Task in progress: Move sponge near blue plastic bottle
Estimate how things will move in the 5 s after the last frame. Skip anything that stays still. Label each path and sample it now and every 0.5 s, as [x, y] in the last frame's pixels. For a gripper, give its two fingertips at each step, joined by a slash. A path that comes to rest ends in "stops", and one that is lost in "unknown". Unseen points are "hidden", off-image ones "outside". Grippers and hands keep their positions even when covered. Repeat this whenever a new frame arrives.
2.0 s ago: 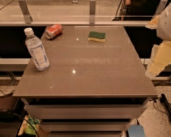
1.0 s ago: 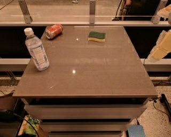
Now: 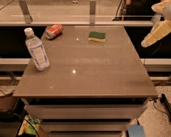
robot gripper: [143, 45]/[152, 7] [138, 43]/[145, 11] [134, 43]/[139, 13] [130, 42]/[134, 15] [125, 43]/[129, 18] [121, 44]/[126, 20] [117, 45]/[121, 23] [114, 45]/[119, 24] [111, 45]/[117, 25] [108, 45]/[114, 25] [106, 45]/[112, 26]

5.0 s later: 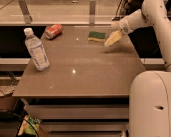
green and yellow sponge: [97, 37] [97, 37] [97, 37] [96, 37] [95, 37] [93, 38] [93, 38] [93, 38] [94, 35] [96, 33] [97, 31]
robot gripper: [106, 45]/[112, 26] [104, 45]/[109, 27] [101, 45]/[105, 29] [100, 45]/[103, 31] [99, 44]/[102, 33] [99, 43]/[100, 34] [99, 43]/[100, 35] [99, 43]/[100, 35] [100, 40]/[101, 32] [102, 37]/[103, 29] [103, 37]/[104, 28]

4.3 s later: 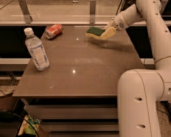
green and yellow sponge: [96, 33] [96, 32] [97, 31] [98, 31] [96, 41] [94, 48] [90, 53] [83, 58] [79, 59] [76, 60] [72, 62]
robot gripper: [102, 38]/[103, 30] [103, 37]/[104, 29] [104, 36]/[105, 27] [104, 38]/[105, 28] [103, 48]/[104, 37] [101, 55]/[101, 44] [97, 60]/[98, 49] [91, 64]/[90, 53] [87, 66]/[86, 54] [84, 66]/[83, 54] [81, 68]/[79, 56]

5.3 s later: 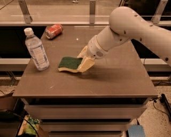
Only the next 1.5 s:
green and yellow sponge: [71, 64] [68, 65] [66, 67] [64, 67]
robot gripper: [79, 70]/[78, 58] [77, 72]/[76, 59] [75, 73]/[74, 61] [74, 74]/[72, 62]

